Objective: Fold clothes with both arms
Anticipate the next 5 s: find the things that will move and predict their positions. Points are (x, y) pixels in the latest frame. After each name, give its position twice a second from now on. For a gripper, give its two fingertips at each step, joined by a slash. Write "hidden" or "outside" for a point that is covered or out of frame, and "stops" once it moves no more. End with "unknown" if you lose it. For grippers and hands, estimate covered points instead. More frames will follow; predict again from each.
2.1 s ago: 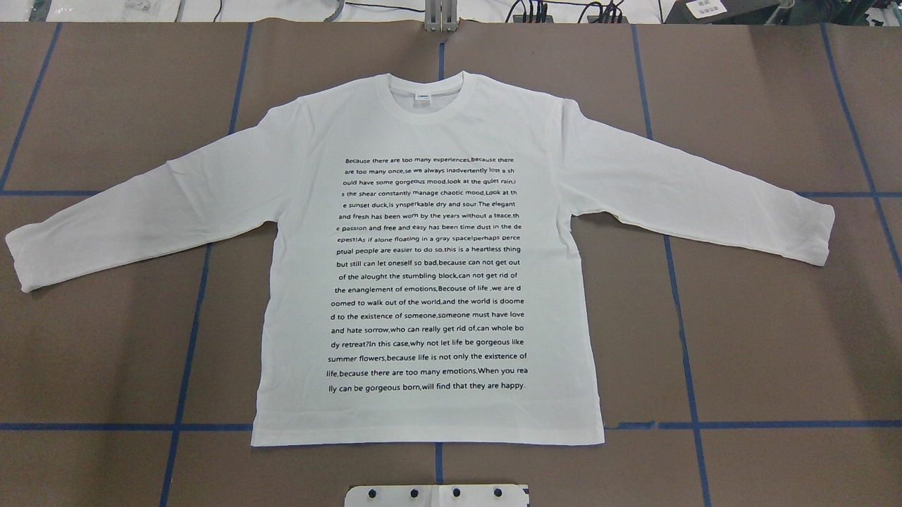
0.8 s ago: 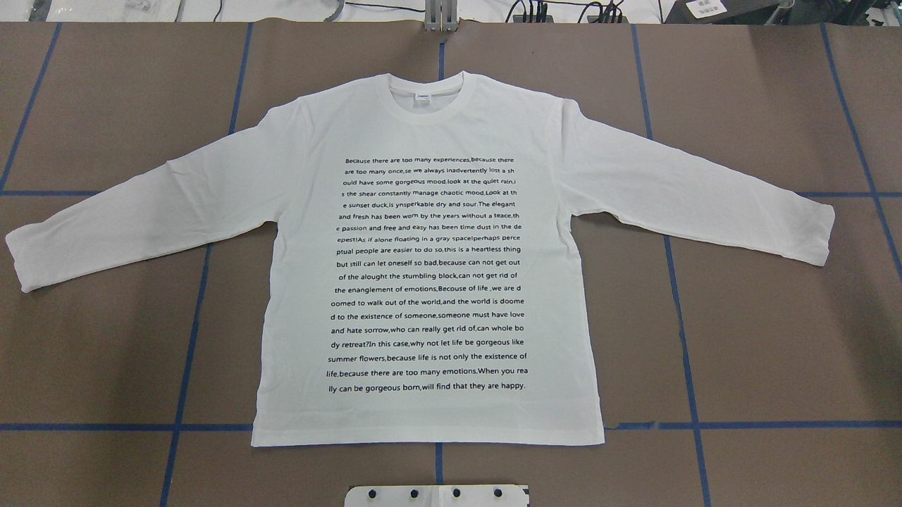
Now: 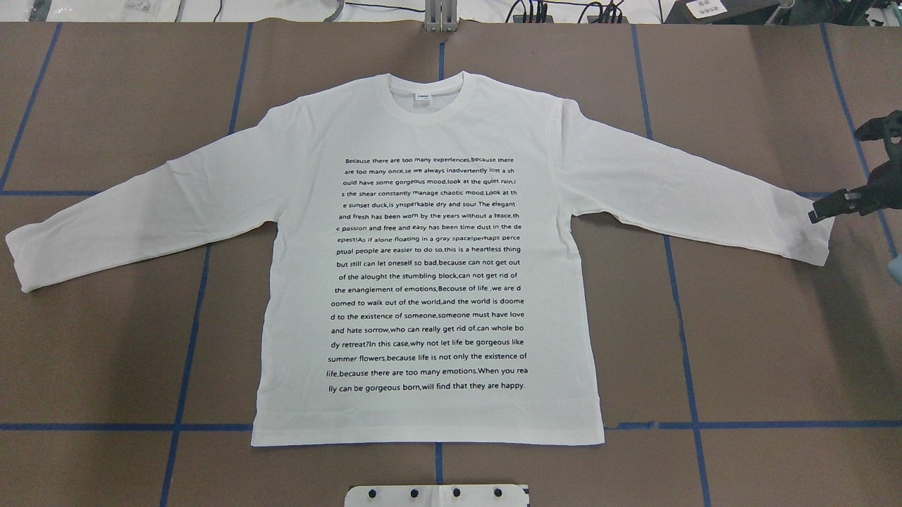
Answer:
white long-sleeve printed shirt: (419, 251) (419, 251) (419, 251) (418, 250) (417, 249) (401, 251) (389, 257) stops
robot's right gripper: (815, 219)/(860, 211) (809, 222)/(852, 216) (817, 225)/(833, 223) (816, 218)/(817, 218) (781, 173)/(782, 173) (632, 91)/(633, 91) (460, 89)/(461, 89) (404, 140)/(405, 141) (369, 162)/(370, 162) (356, 175)/(357, 175) (327, 175)/(329, 175)

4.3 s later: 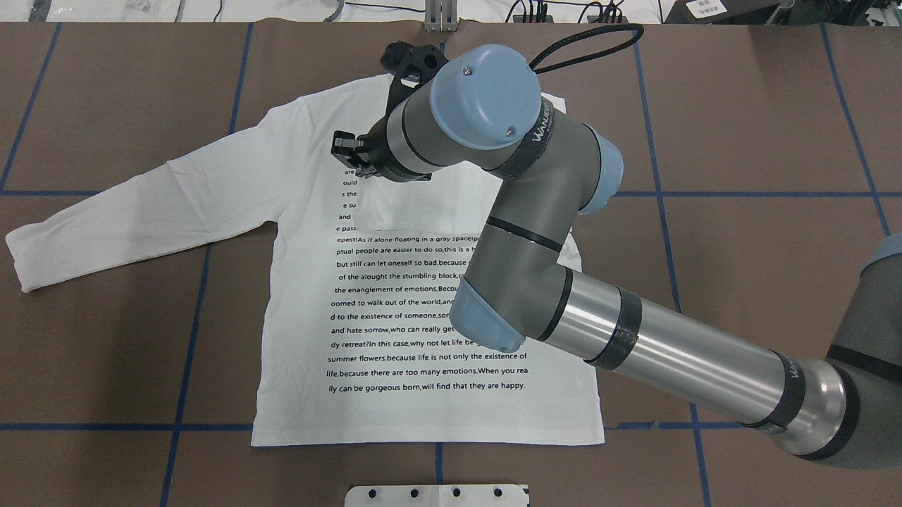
robot's left gripper: outside outside outside outside outside outside outside/(14, 170) outside/(43, 212) outside/(33, 237) outside/(45, 255) (0, 260)/(43, 258)
robot's right gripper: (361, 170)/(362, 170) (341, 177)/(342, 177) (328, 179)/(329, 179) (320, 192)/(321, 193) (297, 209)/(312, 211) (279, 200)/(333, 211) (370, 155)/(424, 167) (528, 123)/(584, 123) (641, 120)/(696, 113) (650, 123)/(705, 115) (648, 121)/(704, 115)

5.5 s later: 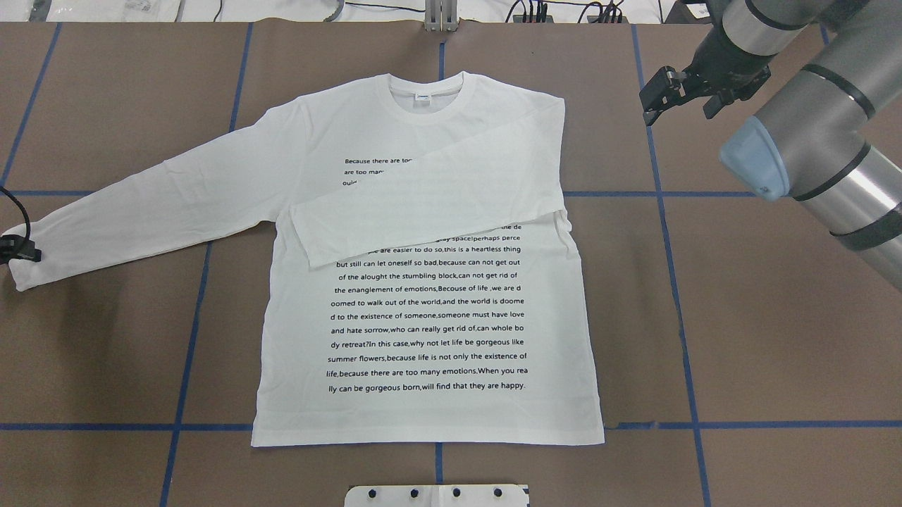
white long-sleeve printed shirt: (389, 259) (389, 259) (393, 259) (403, 259) (414, 261) (423, 264) stops
robot's left gripper: (10, 258)/(41, 257) (34, 251)/(35, 251) (56, 231)/(57, 231) (139, 160)/(140, 160) (251, 80)/(252, 80) (381, 49)/(382, 49) (450, 79)/(451, 78) (470, 114)/(472, 113) (507, 181)/(508, 181) (520, 200)/(521, 200) (526, 191)/(528, 191)
robot's right gripper: (648, 121)/(703, 115) (650, 124)/(705, 117) (660, 129)/(715, 123) (695, 144)/(751, 138) (729, 159)/(785, 151) (732, 160)/(788, 151) (731, 159)/(787, 151) (731, 160)/(787, 152) (730, 159)/(787, 152) (730, 159)/(786, 152) (724, 155)/(780, 148)

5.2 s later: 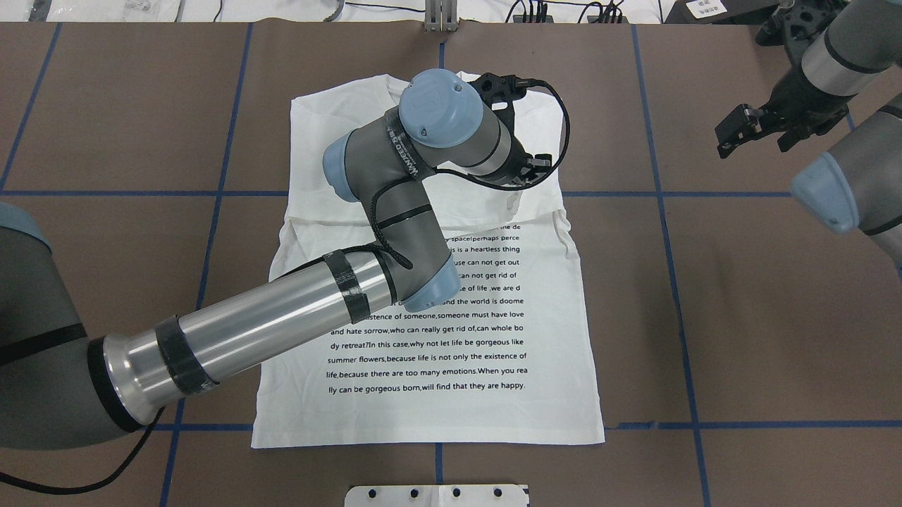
robot's left gripper: (525, 183)/(526, 183) (520, 176)/(521, 176) (519, 175)/(533, 174) (496, 165)/(547, 161) (427, 168)/(477, 166) (308, 199)/(358, 206) (200, 246)/(252, 255) (168, 263)/(221, 272) stops
robot's right gripper: (722, 154)/(779, 147) (721, 153)/(777, 147) (719, 151)/(772, 145) (715, 148)/(768, 142) (692, 149)/(748, 149) (625, 217)/(683, 223) (560, 335)/(618, 340) (563, 392)/(621, 396) (565, 415)/(622, 419) (564, 418)/(620, 423) (562, 425)/(616, 432)

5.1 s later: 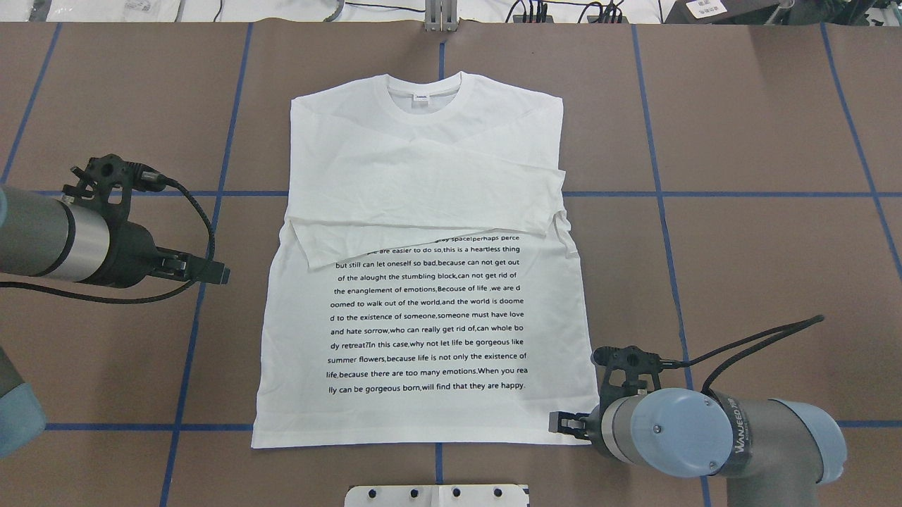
robot's left gripper: (174, 265)/(227, 276) (179, 263)/(232, 274) (181, 263)/(233, 273) (183, 262)/(235, 273) (179, 281)/(233, 287) (223, 379)/(277, 369) (239, 434)/(293, 418) (242, 459)/(296, 443) (241, 460)/(290, 446) (242, 459)/(290, 445) (251, 456)/(295, 444)
robot's right gripper: (563, 425)/(616, 433) (576, 427)/(613, 432) (584, 427)/(609, 431) (592, 429)/(594, 429) (584, 421)/(586, 421) (577, 412)/(580, 412) (579, 396)/(581, 397) (579, 391)/(581, 392) (579, 389)/(581, 390) stops

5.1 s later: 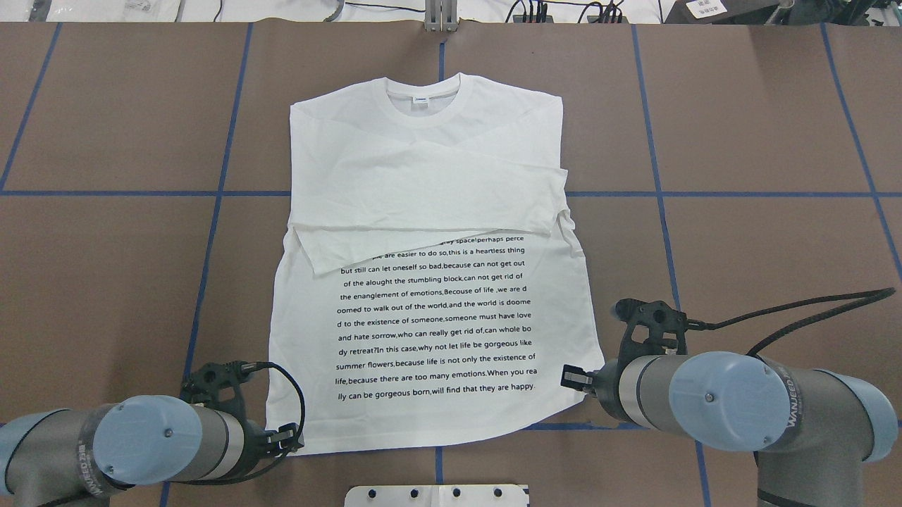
white long-sleeve printed shirt: (430, 269) (430, 269) (431, 268) (431, 268) (435, 301) (438, 334) (438, 346) (435, 307) (436, 271) (438, 252) (438, 242)
robot's left gripper: (252, 456)/(295, 444) (258, 455)/(294, 445) (279, 449)/(288, 446) (284, 435)/(286, 435) (286, 430)/(287, 430) outside outside (238, 417)/(240, 416) (260, 311)/(262, 310) (257, 226)/(258, 226) (272, 194)/(274, 194)
robot's right gripper: (582, 383)/(584, 383) (584, 380)/(586, 381) (584, 379)/(587, 380) (584, 378)/(586, 378) (600, 386)/(603, 387) (648, 460)/(651, 460) (666, 464)/(669, 465) (628, 347)/(631, 348) (609, 228)/(611, 229) (592, 167)/(594, 168) (572, 124)/(575, 125)

